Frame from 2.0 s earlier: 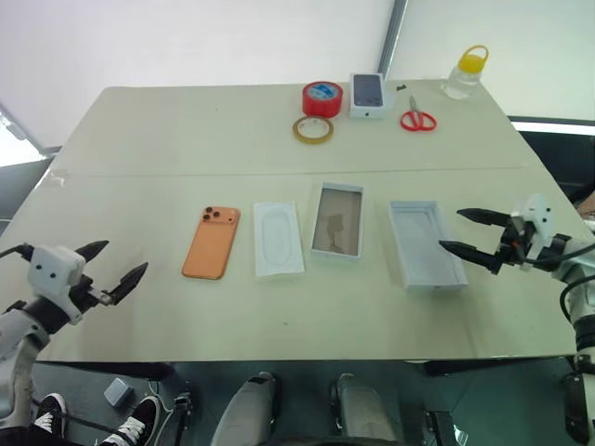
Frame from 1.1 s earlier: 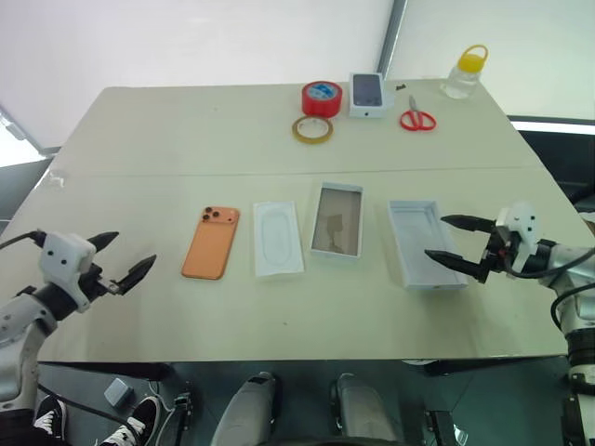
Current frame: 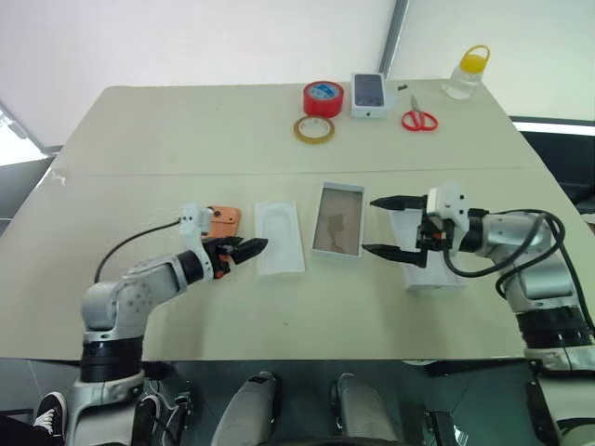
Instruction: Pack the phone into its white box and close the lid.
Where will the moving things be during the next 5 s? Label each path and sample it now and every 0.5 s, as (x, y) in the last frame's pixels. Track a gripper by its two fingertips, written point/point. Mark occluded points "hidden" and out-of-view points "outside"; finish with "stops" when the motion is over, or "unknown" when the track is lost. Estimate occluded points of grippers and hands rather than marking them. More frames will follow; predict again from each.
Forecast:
white insert tray: (278, 239) (281, 238) (286, 238) (287, 230) (273, 211) (284, 187) (287, 192) (292, 211) (300, 235) (309, 239) (305, 239)
white box base with brown interior: (337, 222) (339, 222) (339, 222) (340, 223) (338, 224) (320, 230) (309, 237) (309, 241) stops
left gripper: (247, 241)/(269, 241) (271, 238)/(276, 233) (275, 243)/(278, 240) (268, 239)/(271, 236) (255, 220)/(258, 217) (265, 196)/(268, 193) (268, 202)/(271, 199) (272, 219)/(275, 216) (284, 228)/(288, 225) (263, 216)/(276, 212) (190, 217)/(202, 213)
right gripper: (369, 203)/(362, 246) (365, 201)/(356, 244) (363, 201)/(352, 244) (349, 209)/(340, 251) (324, 237)/(318, 266) (311, 259)/(308, 265) (309, 261)/(307, 276) (337, 246)/(338, 284) (346, 233)/(342, 269) (318, 201)/(310, 226) (264, 216)/(262, 218)

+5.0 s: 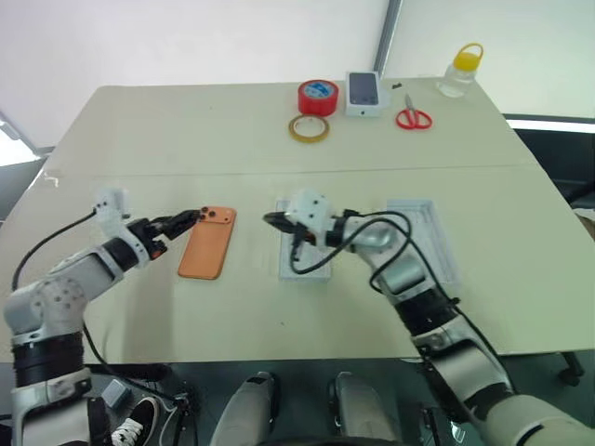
orange phone: (207, 242) (207, 242) (211, 242) (212, 240) (211, 241) (213, 233) (205, 235) (209, 234) (217, 229) (227, 205) (248, 212)
white insert tray: (305, 239) (303, 239) (303, 239) (303, 239) (301, 239) (301, 239) (301, 239) (301, 239) (298, 236) (277, 227) (274, 222)
white box base with brown interior: (305, 241) (303, 241) (303, 241) (303, 241) (301, 241) (301, 241) (301, 241) (301, 240) (298, 238) (277, 229) (274, 224)
left gripper: (190, 217)/(202, 213) (184, 239)/(195, 234) (197, 243)/(215, 233) (205, 244)/(224, 234) (215, 251)/(223, 247) (220, 246)/(225, 242) (212, 245)/(216, 241) (216, 244)/(221, 240) (224, 240)/(229, 236) (235, 216)/(240, 213) (256, 223)/(260, 219)
right gripper: (264, 216)/(262, 218) (232, 236)/(231, 241) (232, 237)/(231, 241) (232, 237)/(232, 242) (232, 238)/(232, 242) (234, 237)/(233, 242) (257, 217)/(253, 238) (291, 258)/(292, 287) (291, 270)/(291, 277) (270, 259)/(269, 264) (271, 244)/(265, 274)

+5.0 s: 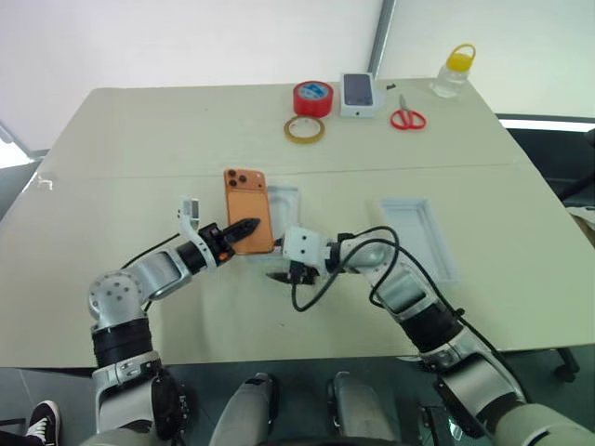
orange phone: (248, 212) (262, 213) (277, 218) (279, 221) (279, 221) (284, 222) (335, 237) (371, 250) stops
white insert tray: (274, 222) (277, 222) (277, 222) (278, 222) (278, 222) (283, 223) (335, 238) (371, 251) stops
white box base with brown interior: (274, 224) (277, 224) (277, 224) (278, 224) (278, 224) (283, 225) (335, 239) (371, 252) stops
white box lid with orange phone picture: (417, 242) (423, 243) (423, 243) (425, 244) (425, 244) (428, 245) (437, 249) (441, 251) (442, 250) stops
left gripper: (256, 223)/(260, 219) (267, 225)/(272, 221) (272, 218)/(284, 210) (263, 221)/(274, 216) (221, 200)/(225, 198) (259, 221)/(262, 223) (307, 236)/(310, 238) (341, 248)/(345, 250) (342, 248)/(345, 250) (330, 238)/(333, 240) (304, 216)/(308, 218)
right gripper: (271, 244)/(265, 274) (325, 217)/(315, 246) (317, 216)/(307, 245) (309, 214)/(299, 242) (316, 207)/(314, 211) (309, 223)/(308, 227) (360, 235)/(359, 239) (396, 245)/(395, 249) (397, 246)/(396, 250) (398, 241)/(397, 245) (403, 230)/(402, 232)

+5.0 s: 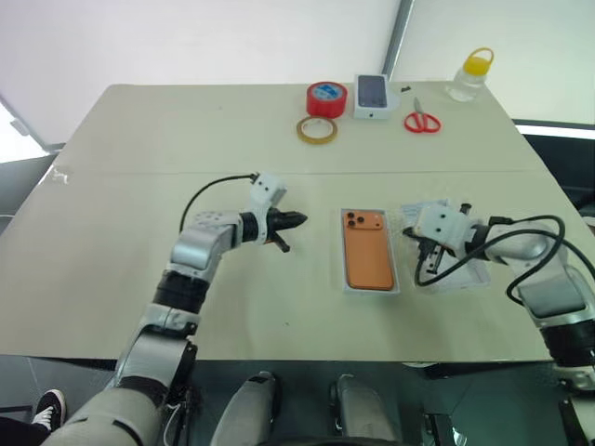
white box lid with orange phone picture: (443, 246) (439, 245) (439, 245) (439, 245) (439, 245) (439, 245) (439, 245) (438, 245) (432, 231) (418, 201) (395, 169)
left gripper: (304, 216)/(308, 218) (271, 201)/(286, 216) (250, 208)/(272, 238) (248, 217)/(267, 253) (247, 221)/(265, 260) (250, 219)/(270, 257) (253, 218)/(273, 255) (255, 219)/(275, 256) (256, 218)/(276, 255) (256, 216)/(277, 253) (257, 214)/(278, 250)
right gripper: (403, 230)/(402, 232) (406, 213)/(393, 229) (422, 231)/(401, 238) (422, 236)/(393, 250) (417, 250)/(397, 254) (410, 254)/(395, 255) (406, 258)/(394, 259) (406, 259)/(399, 260) (405, 246)/(401, 247) (395, 215)/(392, 215) (377, 180)/(374, 180)

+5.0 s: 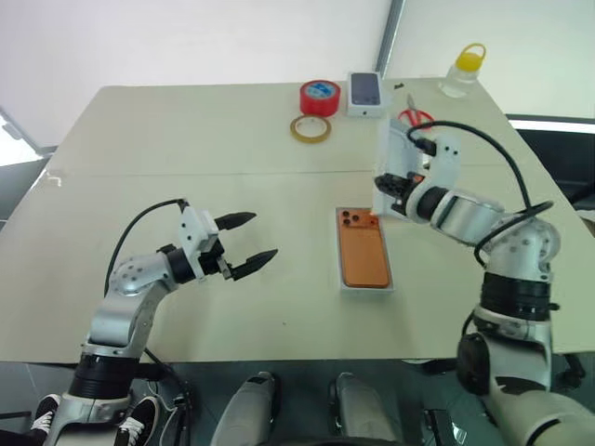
orange phone: (364, 249) (364, 249) (364, 249) (364, 249) (364, 249) (365, 249) (367, 250) (365, 249) (371, 252) (374, 253) (382, 255)
white box base with brown interior: (365, 251) (365, 251) (365, 251) (365, 251) (365, 251) (366, 251) (368, 252) (366, 251) (372, 254) (375, 255) (382, 256)
white box lid with orange phone picture: (395, 169) (339, 168) (314, 208) (311, 239) (325, 236) (335, 235) (342, 239) (337, 240) (343, 242) (363, 242) (375, 249)
left gripper: (257, 214)/(278, 250) (257, 209)/(279, 244) (261, 209)/(281, 235) (282, 221)/(287, 225) (308, 227)/(310, 228) (317, 223)/(320, 225) (305, 220)/(308, 222) (297, 217)/(299, 219) (315, 228)/(318, 230) (332, 237)/(335, 240) (350, 248)/(351, 251)
right gripper: (377, 180)/(374, 180) (330, 181)/(327, 179) (311, 223)/(307, 221) (308, 246)/(303, 243) (331, 229)/(325, 225) (363, 215)/(357, 212) (392, 215)/(388, 215) (390, 218)/(388, 220) (378, 222)/(376, 225) (393, 218)/(391, 222) (398, 232)/(396, 236)

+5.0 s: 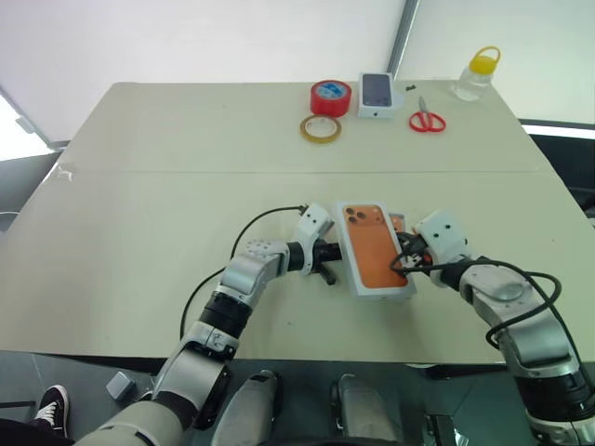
white box lid with orange phone picture: (375, 249) (378, 247) (382, 249) (386, 250) (387, 251) (389, 252) (388, 254) (385, 256) (386, 257) (381, 255) (379, 254)
left gripper: (350, 248)/(351, 251) (344, 235)/(347, 238) (349, 233)/(352, 236) (354, 231)/(357, 234) (357, 229)/(360, 231) (360, 224)/(363, 227) (357, 223)/(360, 226) (341, 219)/(344, 222) (363, 219)/(365, 222) (380, 250)/(384, 253) (361, 224)/(377, 242)
right gripper: (398, 232)/(396, 236) (408, 223)/(406, 227) (413, 224)/(411, 228) (418, 226)/(416, 230) (432, 227)/(430, 230) (421, 196)/(418, 198) (393, 216)/(390, 218) (386, 229)/(384, 231) (408, 217)/(405, 220) (411, 233)/(409, 236) (427, 206)/(424, 210)

